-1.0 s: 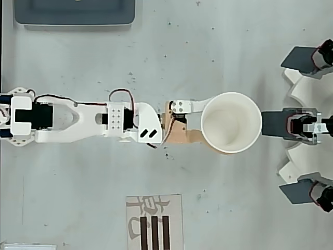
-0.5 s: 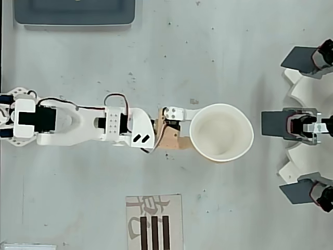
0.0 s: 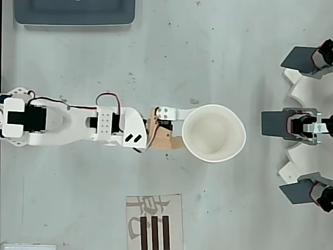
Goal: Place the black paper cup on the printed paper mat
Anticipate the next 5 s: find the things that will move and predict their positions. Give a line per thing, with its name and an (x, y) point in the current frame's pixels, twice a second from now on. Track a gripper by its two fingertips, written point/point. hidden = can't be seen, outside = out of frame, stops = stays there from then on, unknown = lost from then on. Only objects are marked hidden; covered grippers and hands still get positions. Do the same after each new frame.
black paper cup with white interior: (212, 133) (195, 132) (170, 130) (151, 132) (140, 157) (130, 196) (129, 231) (140, 242) (152, 247) (154, 246) (155, 244)
gripper: (211, 131)/(211, 131) (194, 130)/(194, 130) (168, 128)/(168, 128) (152, 127)/(152, 127) (147, 148)/(147, 148) (134, 189)/(134, 189) (132, 228)/(132, 227) (146, 243)/(146, 243) (156, 246)/(156, 246) (156, 244)/(156, 244) outside/(155, 245)

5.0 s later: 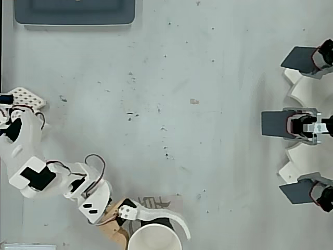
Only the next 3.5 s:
gripper: outside/(155, 244) outside/(144, 232) (112, 241)/(127, 225) (120, 210)/(136, 202) (141, 170)/(156, 166) (158, 134)/(166, 132) (192, 133)/(196, 131) (219, 135)/(221, 134)

